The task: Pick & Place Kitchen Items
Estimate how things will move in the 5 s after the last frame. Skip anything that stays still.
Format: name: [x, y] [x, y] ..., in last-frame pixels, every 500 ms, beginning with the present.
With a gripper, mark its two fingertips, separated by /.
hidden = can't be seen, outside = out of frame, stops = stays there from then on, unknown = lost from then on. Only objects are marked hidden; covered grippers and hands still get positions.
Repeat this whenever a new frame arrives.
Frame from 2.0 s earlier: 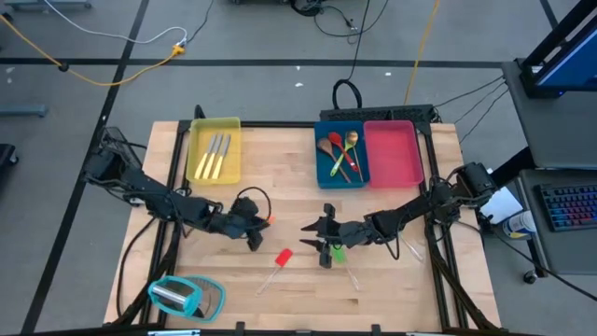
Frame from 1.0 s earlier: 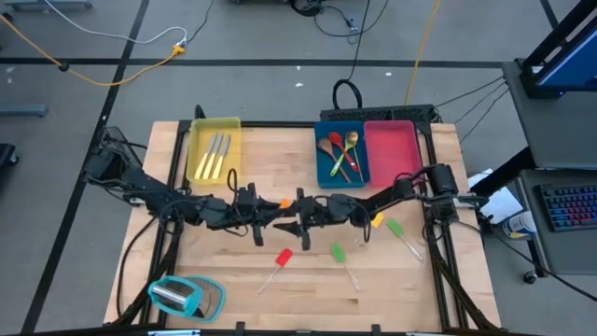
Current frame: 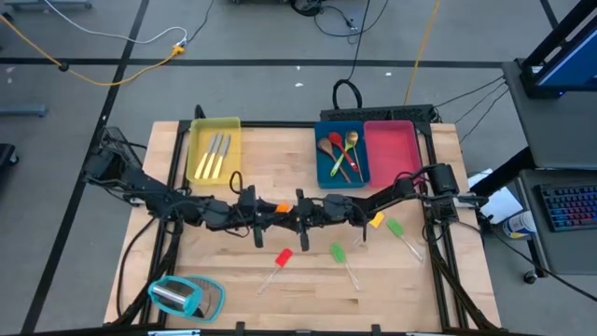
orange silicone brush: [279, 214] [298, 212] [356, 174] [387, 153] hidden hidden [378, 162] stops
robot's right gripper: [273, 223]/[273, 223] [295, 214]/[295, 213] [351, 169]/[351, 169] [385, 147]/[385, 147] [389, 152]/[391, 152] [383, 152]/[390, 149] [366, 159]/[373, 155] [357, 180]/[362, 175] [357, 220]/[358, 212] [365, 231]/[366, 223] [390, 230]/[392, 222]

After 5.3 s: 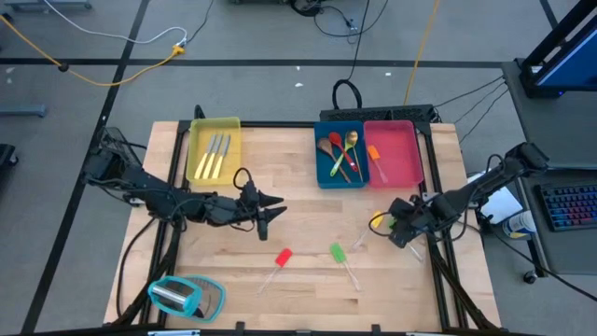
green silicone spatula: [406, 240] [406, 239] [406, 238] [408, 235] [404, 231] hidden hidden hidden [396, 164] stops
robot's right gripper: [391, 227]/[395, 220] [389, 226]/[394, 217] [390, 224]/[394, 219] [388, 225]/[388, 225] [367, 221]/[367, 220] [362, 188]/[363, 187] [395, 137]/[396, 137] [391, 133]/[392, 133] [390, 145]/[391, 145] stops

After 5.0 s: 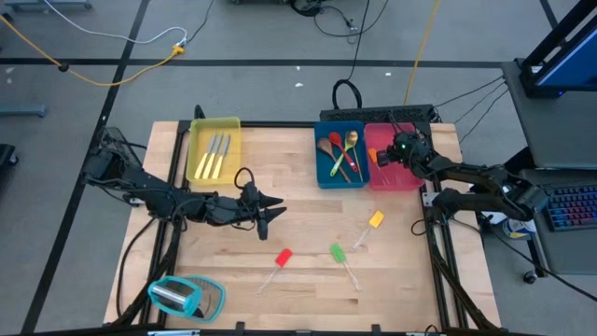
robot's left gripper: [284, 201]/[287, 208] [284, 201]/[287, 208] [284, 201]/[287, 208] [284, 201]/[287, 208] [284, 201]/[287, 208] [284, 195]/[287, 202] [290, 202]/[291, 209] [306, 232]/[308, 241] [297, 248]/[301, 261] [282, 247]/[289, 260] [281, 249]/[287, 261]
robot's right gripper: [388, 145]/[394, 143] [387, 148]/[393, 146] [387, 148]/[393, 146] [384, 149]/[392, 146] [357, 154]/[362, 147] [351, 198]/[350, 188] [348, 223]/[347, 212] stops

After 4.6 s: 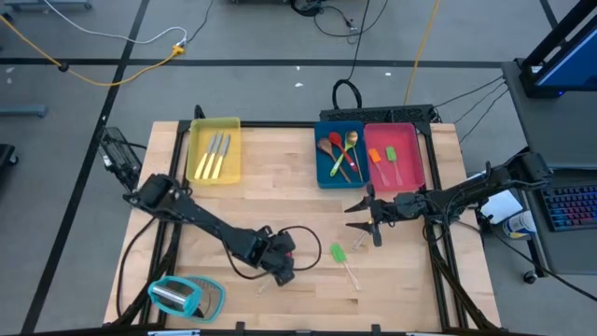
red silicone spatula: [274, 270] [274, 270] [274, 270] [275, 268] [275, 267] [275, 266] hidden hidden hidden [326, 223] [325, 223]
robot's left gripper: [283, 248]/[289, 261] [280, 248]/[287, 261] [281, 247]/[288, 260] [280, 248]/[288, 260] [275, 246]/[283, 258] [278, 250]/[281, 256] [289, 255]/[289, 256] [302, 254]/[302, 254] [328, 244]/[328, 245] [339, 219]/[339, 219] [339, 219]/[339, 219]
robot's right gripper: [345, 224]/[344, 212] [345, 224]/[344, 212] [345, 224]/[344, 212] [345, 224]/[344, 212] [345, 224]/[344, 212] [345, 222]/[343, 210] [343, 208]/[344, 197] [342, 219]/[341, 208] [336, 223]/[335, 212] [327, 235]/[323, 224] [325, 229]/[324, 225]

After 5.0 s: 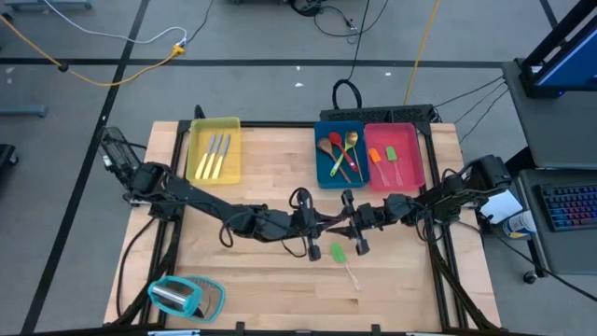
red silicone spatula: [325, 223] [323, 224] [327, 220] [343, 211] [353, 206] [353, 206] [353, 205] [354, 203] stops
robot's right gripper: [325, 229]/[324, 225] [323, 224]/[323, 223] [325, 224]/[325, 222] [354, 206]/[353, 205] [357, 206]/[357, 205] [357, 207]/[357, 206] [358, 202]/[358, 201] [355, 203]/[355, 202] [358, 204]/[357, 197] [366, 196]/[365, 189] [362, 192]/[362, 192]

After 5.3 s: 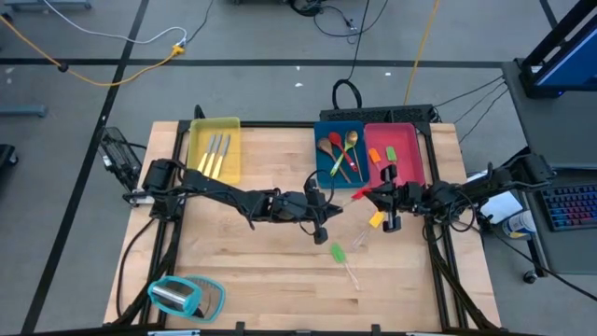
red silicone spatula: [354, 200] [349, 204] [348, 203] [360, 188] [373, 173] [385, 162] [390, 162] [388, 166] stops
robot's right gripper: [360, 194]/[360, 193] [355, 201]/[355, 201] [355, 201]/[355, 199] [356, 194]/[356, 194] [365, 184]/[365, 184] [392, 151]/[393, 151] [390, 154]/[390, 154] [388, 156]/[388, 156] [386, 155]/[387, 154] [384, 156]/[388, 152] [380, 154]/[387, 148]

